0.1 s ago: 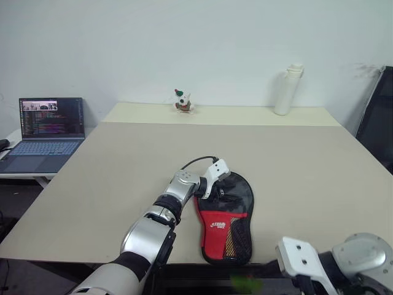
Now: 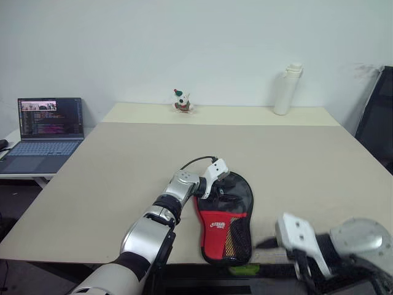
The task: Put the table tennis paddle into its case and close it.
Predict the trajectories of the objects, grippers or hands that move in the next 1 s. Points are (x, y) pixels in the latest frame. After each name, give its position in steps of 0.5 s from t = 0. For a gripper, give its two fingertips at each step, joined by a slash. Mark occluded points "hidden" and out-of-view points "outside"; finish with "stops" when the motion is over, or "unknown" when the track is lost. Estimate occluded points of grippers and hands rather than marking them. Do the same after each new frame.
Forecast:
left gripper: (235, 184)/(242, 198) (204, 181)/(212, 195) (178, 178)/(188, 192)
right gripper: (255, 246)/(254, 267) (256, 202)/(253, 217) (257, 170)/(253, 180)

